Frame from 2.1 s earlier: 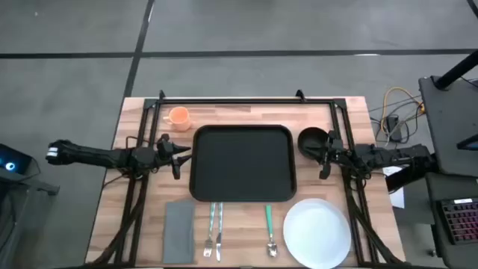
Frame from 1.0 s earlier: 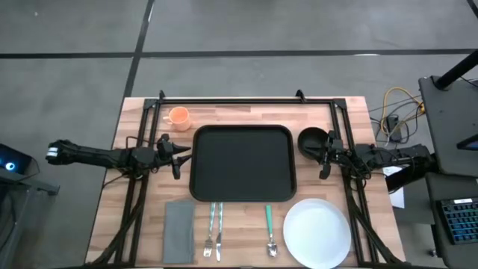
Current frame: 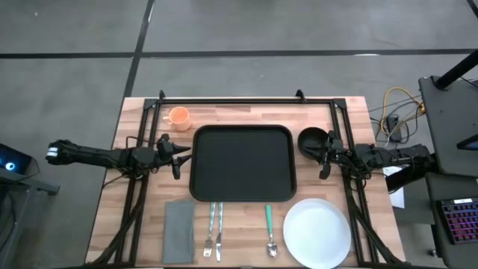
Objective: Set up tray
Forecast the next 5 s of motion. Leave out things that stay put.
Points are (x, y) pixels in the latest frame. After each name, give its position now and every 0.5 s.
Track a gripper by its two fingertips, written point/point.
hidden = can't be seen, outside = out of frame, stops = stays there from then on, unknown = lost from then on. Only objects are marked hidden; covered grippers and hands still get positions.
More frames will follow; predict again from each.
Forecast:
orange mug: (178, 119) (178, 119) (178, 119) (178, 119) (178, 119) (178, 119) (178, 119) (178, 118) (185, 120) (205, 130) (205, 134)
robot's left gripper: (191, 149)/(193, 155) (191, 149)/(193, 155) (191, 148)/(194, 154) (185, 141)/(188, 147) (173, 116)/(180, 124) (178, 113)/(183, 120) (178, 120)/(183, 127) (179, 125)/(179, 125) (195, 126)/(195, 126) (211, 136)/(211, 136) (207, 141)/(207, 141)
robot's right gripper: (304, 150)/(304, 148) (304, 150)/(304, 148) (304, 150)/(304, 148) (304, 150)/(304, 148) (304, 149)/(304, 148) (304, 150)/(304, 148) (303, 153)/(304, 151) (303, 156)/(303, 154) (303, 156)/(303, 154) (303, 156)/(303, 154) (303, 160)/(303, 158)

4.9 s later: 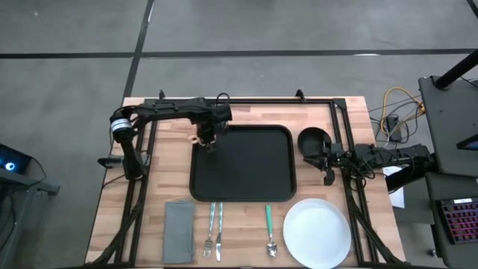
white plate: (317, 234) (317, 234) (317, 234) (317, 234) (317, 234) (317, 234) (317, 234) (317, 234) (309, 234) (305, 234) (302, 227)
green-handled spoon: (270, 232) (270, 232) (270, 232) (270, 232) (270, 232) (270, 232) (270, 232) (270, 232) (261, 231) (255, 230) (255, 230)
robot's left gripper: (207, 140)/(207, 140) (210, 135)/(211, 137) (211, 131)/(212, 136) (201, 146)/(201, 150) (203, 149)/(204, 154) stops
robot's right gripper: (303, 160)/(303, 158) (303, 163)/(303, 162) (306, 162)/(306, 157) (305, 179)/(305, 172) (317, 198)/(322, 191) (319, 208)/(323, 200) (315, 204)/(318, 196) (311, 202)/(314, 196) (313, 203)/(313, 203) (319, 206)/(319, 206) (322, 198)/(322, 198)

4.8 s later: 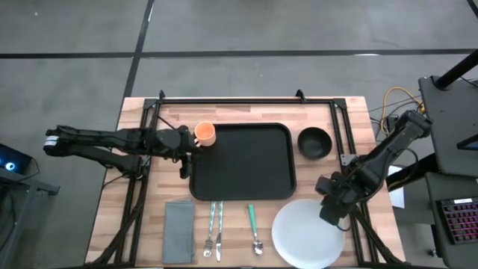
white plate: (308, 234) (294, 216) (281, 199) (267, 183) (251, 167) (244, 158) stops
robot's right gripper: (322, 204)/(322, 204) (310, 184)/(310, 184) (287, 165)/(287, 165) (281, 152)/(281, 152) (261, 138)/(261, 138) (252, 132)/(252, 132) (249, 131)/(249, 131) (249, 135)/(249, 135) (250, 126)/(251, 123) (298, 137)/(301, 133) (315, 151)/(320, 146)

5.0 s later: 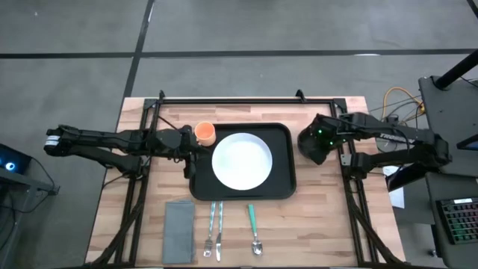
black bowl: (314, 143) (314, 143) (314, 143) (314, 143) (313, 147) (307, 147) (284, 150) (256, 157) (250, 156) (243, 154) (242, 154)
robot's right gripper: (315, 151)/(320, 146) (325, 140)/(332, 137) (325, 142)/(332, 141) (324, 145)/(331, 144) (325, 148)/(325, 148) (327, 140)/(327, 140) (290, 142)/(290, 142) (257, 149)/(257, 149) (246, 143)/(246, 143) stops

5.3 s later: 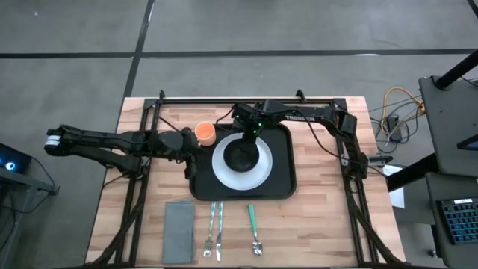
robot's left gripper: (208, 152)/(209, 157) (206, 159)/(207, 163) (184, 187)/(185, 189) (172, 187)/(173, 193) (176, 193)/(176, 203) (177, 194)/(177, 205) (177, 194)/(176, 204) (178, 196)/(177, 206) (179, 198)/(179, 207) (179, 203)/(179, 211) (176, 202)/(177, 210)
robot's right gripper: (244, 141)/(245, 138) (260, 147)/(262, 141) (284, 161)/(284, 155) (292, 164)/(292, 158) stops

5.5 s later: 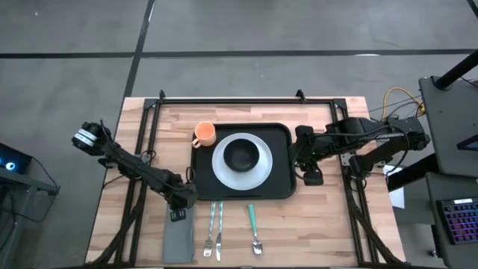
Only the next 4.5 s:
gray napkin: (178, 232) (194, 219) (211, 205) (227, 192) (243, 179) (258, 168) (256, 169) (255, 169) (258, 168) (262, 166)
robot's left gripper: (179, 205)/(179, 205) (188, 206)/(188, 206) (190, 193)/(190, 193) (221, 169)/(221, 169) (242, 150)/(242, 150) (247, 147)/(247, 147) (247, 148)/(247, 148) (247, 147)/(247, 147) (248, 148)/(248, 148) (240, 142)/(241, 147)
robot's right gripper: (293, 166)/(292, 159) (293, 165)/(293, 158) (294, 157)/(293, 150) (286, 156)/(286, 149) (278, 155)/(278, 143) (266, 150)/(267, 138) (254, 154)/(254, 142) (250, 157)/(251, 146) (254, 153)/(254, 153) (272, 146)/(272, 146)

